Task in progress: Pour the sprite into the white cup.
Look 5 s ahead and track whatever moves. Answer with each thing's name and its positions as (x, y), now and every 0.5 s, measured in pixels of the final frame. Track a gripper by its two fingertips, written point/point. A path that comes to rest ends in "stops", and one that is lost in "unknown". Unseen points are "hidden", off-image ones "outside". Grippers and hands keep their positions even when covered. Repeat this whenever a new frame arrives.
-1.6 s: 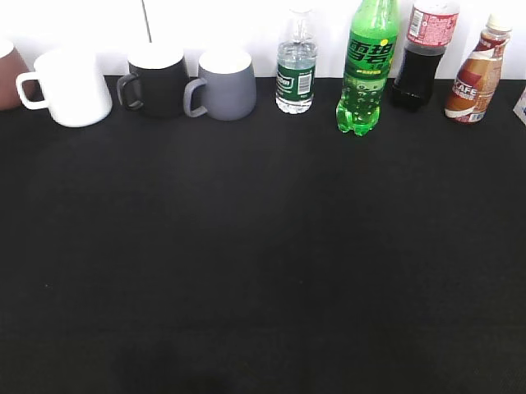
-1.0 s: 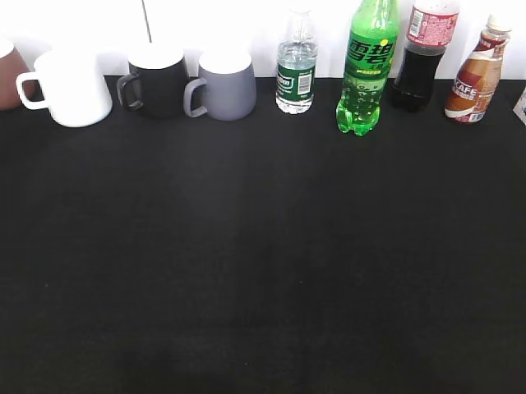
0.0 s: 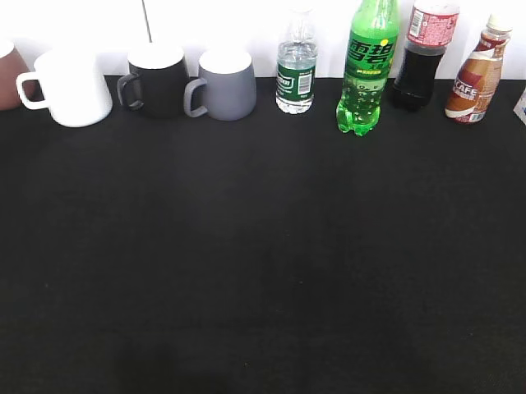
white mug: (71, 87) (71, 87) (71, 87) (71, 87) (71, 87) (73, 85) (74, 85) (59, 82) (34, 79) (6, 26) (4, 23)
robot's left gripper: outside outside outside/(18, 139) outside/(14, 98) (11, 93)/(33, 92) (17, 90)/(38, 89) (23, 82)/(38, 81) (23, 83)/(26, 83) outside outside outside

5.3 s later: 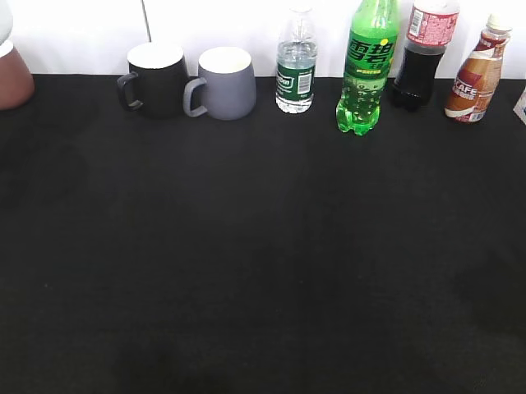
white mug: (0, 14) (0, 13) (0, 11) (0, 11) (1, 11) (1, 12) (31, 46) (56, 75) (58, 81) (61, 87) (66, 94)
green Sprite bottle: (367, 61) (367, 61) (367, 61) (367, 61) (365, 58) (363, 55) (359, 50) (356, 47) (358, 48) stops
robot's left gripper: outside outside outside outside outside outside outside outside outside (9, 0)/(11, 1) (15, 5)/(17, 6)
robot's right gripper: outside outside (511, 82)/(511, 82) (394, 122)/(429, 119) (370, 95)/(403, 91) (349, 94)/(378, 90) (344, 96)/(373, 93) (343, 80)/(372, 78) (340, 86)/(371, 82) (342, 85)/(374, 81) (335, 85)/(366, 82)

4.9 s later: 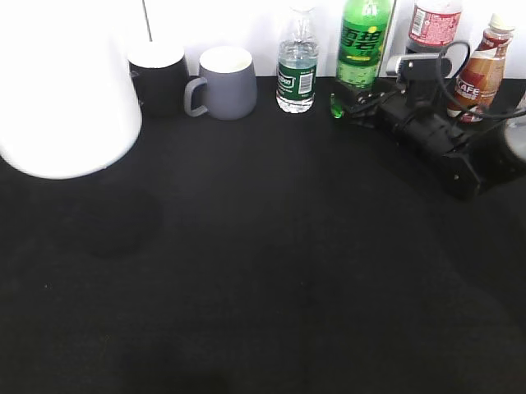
white mug: (63, 92) (75, 99) (79, 103) (78, 106) (80, 119) (111, 126) (193, 108) (248, 85) (266, 75) (273, 75) (273, 74)
green Sprite bottle: (361, 49) (364, 44) (362, 41) (379, 18) (420, 6) (444, 16) (431, 27) (418, 36) (407, 35) (408, 35) (413, 20)
robot's left gripper: (14, 4)/(17, 6) (45, 19)/(47, 20) (47, 24)/(49, 26) (47, 28)/(50, 30) (48, 20)/(50, 22) (128, 86)/(129, 87) (230, 48)/(232, 50) (239, 35)/(240, 36) (265, 11)/(267, 12) (266, 24)/(267, 25) (265, 20)/(267, 22)
robot's right gripper: (339, 90)/(370, 87) (335, 68)/(365, 66) (340, 63)/(360, 63) (338, 46)/(359, 42) outside (384, 86)/(402, 72) (388, 102)/(410, 83) (415, 87)/(438, 60) (410, 82)/(432, 48) (429, 74)/(448, 36) (448, 66)/(462, 26)

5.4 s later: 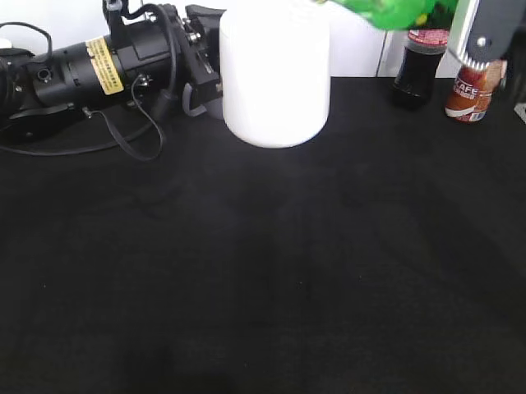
white mug: (273, 73) (275, 84) (277, 88) (277, 94) (277, 103) (277, 107) (277, 108) (276, 108) (239, 79) (86, 11) (19, 58)
green Sprite bottle: (417, 5) (416, 11) (418, 7) (418, 3) (416, 1) (416, 0) (418, 0) (421, 0) (434, 0) (427, 0) (429, 0)
robot's left gripper: (264, 16)/(266, 17) (267, 24)/(269, 26) (269, 31)/(270, 33) (269, 30)/(270, 31) (268, 56)/(269, 58) (268, 56)/(269, 57) (268, 56)/(269, 58) (268, 58)/(269, 59) (230, 8)/(232, 9) outside outside
robot's right gripper: (456, 24)/outside (459, 10)/outside (464, 7)/outside outside outside outside outside outside outside outside outside

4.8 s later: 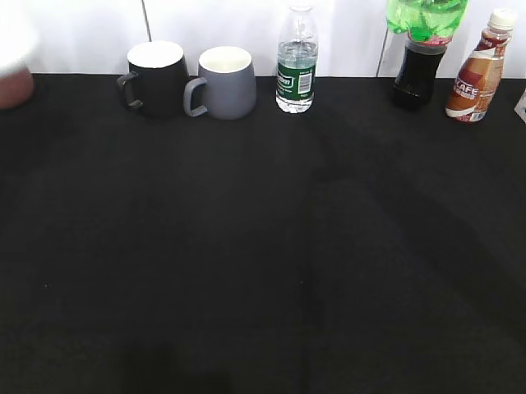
white mug: (7, 31) (46, 112) (68, 95) (79, 89) stops
green Sprite bottle: (430, 0) (428, 0) (424, 1) (419, 2) (411, 6) (388, 62) (371, 64) (371, 61) (380, 60) (375, 59) (367, 60)
robot's left gripper: outside outside (33, 80)/(35, 79) (26, 83)/(51, 82) outside/(9, 80) outside stops
robot's right gripper: outside outside outside outside outside (364, 91)/(389, 88) (357, 83)/(381, 81) (347, 78)/(383, 75) (354, 94)/(392, 95) (340, 96)/(379, 93) (344, 98)/(382, 89)

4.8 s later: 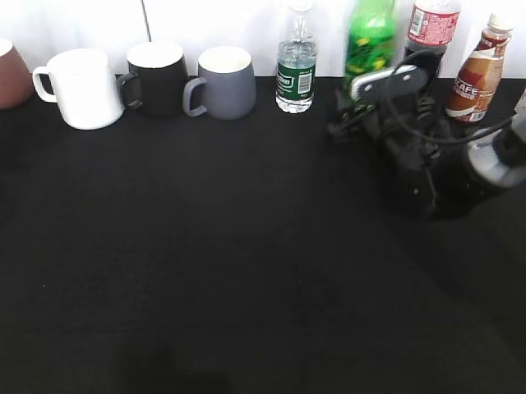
green Sprite bottle: (367, 59) (369, 60) (372, 62) (375, 63) stops
robot's right gripper: (340, 101)/(378, 90) (363, 73)/(403, 70) (363, 85)/(402, 85) (351, 89)/(395, 89) (361, 95)/(401, 91) outside outside stops

